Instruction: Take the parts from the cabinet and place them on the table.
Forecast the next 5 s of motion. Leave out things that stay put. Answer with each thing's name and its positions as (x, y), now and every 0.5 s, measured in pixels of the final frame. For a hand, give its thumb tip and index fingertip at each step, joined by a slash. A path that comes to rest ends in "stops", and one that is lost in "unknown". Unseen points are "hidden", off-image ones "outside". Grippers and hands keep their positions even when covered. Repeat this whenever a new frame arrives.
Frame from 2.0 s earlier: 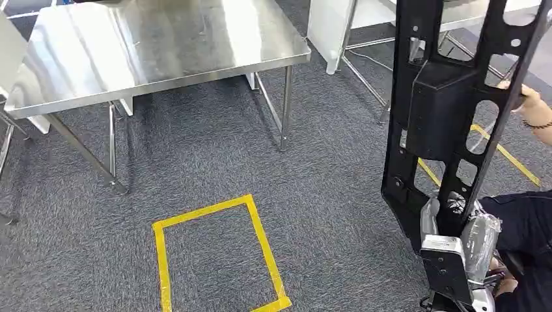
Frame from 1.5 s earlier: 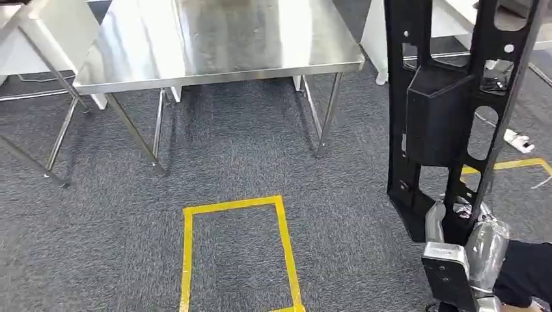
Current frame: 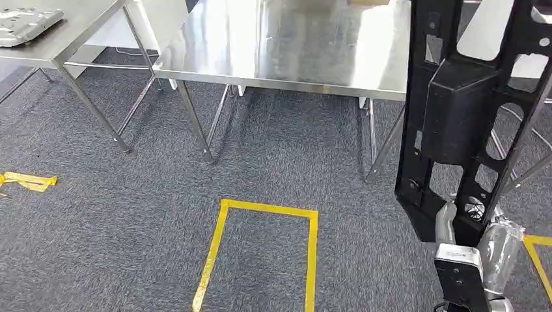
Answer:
black perforated plastic panel: (464, 102) (460, 105) (457, 108) (455, 111) (461, 119) (529, 121) (546, 145) (543, 149) (538, 147) (535, 140) (532, 131)
black zippered case: hidden hidden hidden hidden (295, 1) (285, 3) (308, 5) (288, 5) (256, 5) (216, 8) (159, 16)
right robot hand: (450, 203)/(472, 202) (448, 204)/(469, 203) (446, 205)/(466, 204) (444, 207)/(464, 205) (452, 212)/(473, 210) outside outside outside (549, 181)/(551, 172) (548, 175)/(551, 169) (545, 166)/(551, 159)

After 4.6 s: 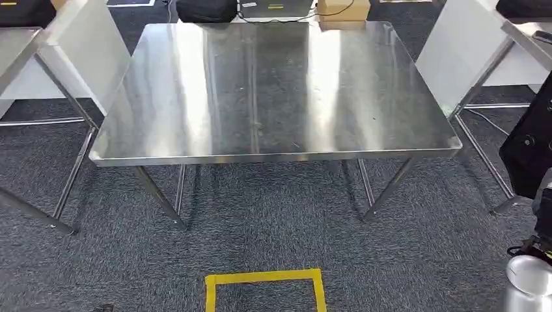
black perforated plastic panel: (535, 138) (531, 129) (531, 134) (532, 134) (533, 129) (478, 99) (423, 70) (374, 59) (336, 78) (298, 97) (268, 114)
black zippered case: (207, 9) (147, 17) (140, 17) (125, 21) (108, 40) (107, 43) (106, 45) (108, 46) (112, 45) (116, 44) hidden
right robot hand: (548, 174)/(551, 168) (544, 164)/(551, 157) (547, 167)/(551, 159) (546, 171)/(551, 162) (543, 171)/(551, 159) (499, 147)/(510, 135) (455, 124)/(470, 111) (414, 115)/(430, 100) (378, 126)/(392, 109) (342, 138)/(354, 117) (313, 145)/(323, 121)
human hand (laptop user) on the left: outside outside outside outside (76, 9)/(69, 14) (86, 12)/(77, 18) (95, 16)/(84, 22) (112, 16)/(101, 22) (141, 10)/(132, 15) (169, 4)/(162, 9) outside
human hand (laptop user) on the right: outside outside outside outside (79, 9)/(76, 17) (84, 15)/(79, 24) (89, 22)/(83, 31) (105, 22)/(99, 30) (141, 11)/(136, 17) (176, 1)/(172, 4) outside

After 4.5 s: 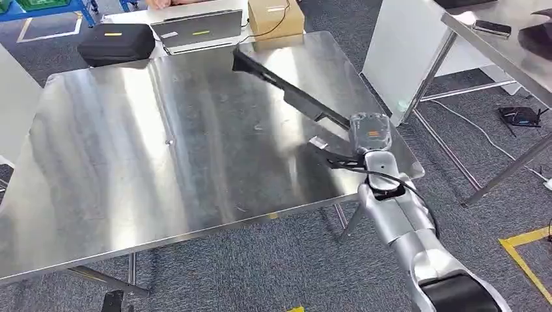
black perforated plastic panel: (298, 97) (268, 114) (239, 131) (215, 146) (213, 151) (214, 152) (216, 152) (217, 152) (217, 153) (222, 153) (226, 146)
right robot hand: (342, 138)/(354, 117) (313, 145)/(323, 121) (284, 151)/(291, 124) (260, 159)/(265, 127) (252, 169)/(263, 129) (283, 179)/(312, 120) (322, 189)/(374, 108) (354, 196)/(423, 99) outside outside outside
human hand (laptop user) on the left: (169, 4)/(162, 9) outside outside outside outside outside outside (194, 10)/(198, 16) (193, 14)/(197, 20) (195, 15)/(200, 21) (198, 13)/(202, 18)
human hand (laptop user) on the right: (176, 1)/(172, 4) outside outside outside outside outside outside (185, 3)/(183, 10) (184, 5)/(182, 12) (187, 7)/(185, 13) outside

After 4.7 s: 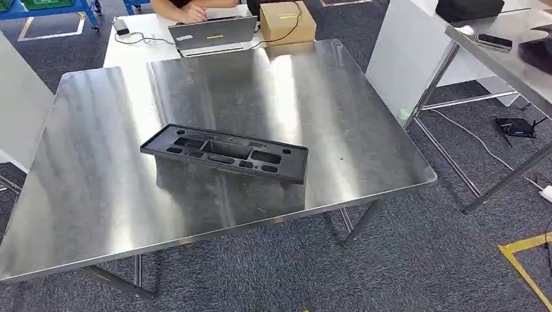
black perforated plastic panel: (224, 153) (227, 140) (230, 128) (233, 115) (245, 96) (245, 81) (251, 65) (253, 51) (253, 41) (254, 31) (234, 22)
human hand (red-shirted person) on the left: outside outside outside outside outside outside outside outside (528, 219)/(532, 213) (513, 197)/(519, 192) (484, 164)/(491, 161)
human hand (laptop user) on the left: (197, 16)/(201, 22) (199, 11)/(203, 16) (201, 7)/(205, 11) (204, 3)/(207, 6) outside outside outside outside outside outside outside

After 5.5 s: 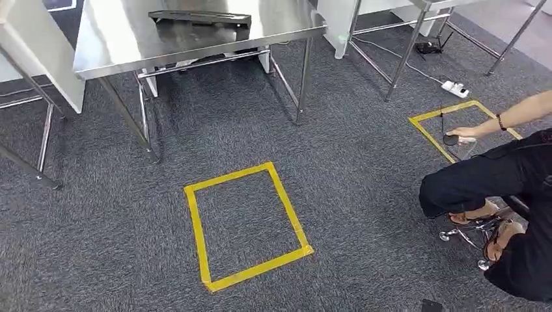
black perforated plastic panel: (201, 18) (152, 21) (93, 31) (41, 49) (10, 62) hidden hidden hidden hidden hidden hidden
human hand (red-shirted person) on the left: (447, 134)/(454, 131) (405, 115)/(411, 113) (361, 99)/(367, 98) (318, 90)/(324, 89) (278, 84)/(284, 85) (237, 89)/(242, 90) (190, 97)/(196, 99) (142, 109)/(147, 111) (97, 130)/(103, 131) outside outside
human hand (red-shirted person) on the right: outside outside (497, 176)/(504, 175) (450, 146)/(456, 144) (405, 122)/(410, 119) (361, 110)/(366, 108) (316, 103)/(320, 100) (270, 98)/(274, 95) (229, 102)/(233, 99) (183, 113)/(187, 109) (139, 126)/(142, 122)

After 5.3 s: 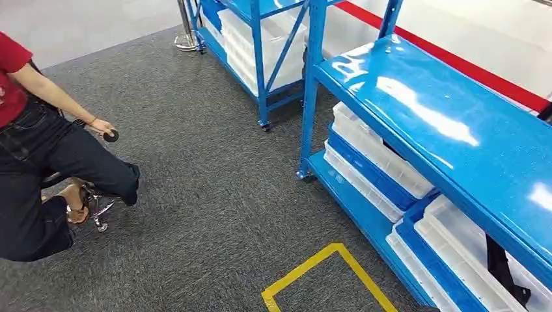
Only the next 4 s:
human hand (red-shirted person) on the right: (112, 134)/(116, 130) (67, 157)/(70, 151) (19, 187)/(22, 180) outside outside outside outside outside outside

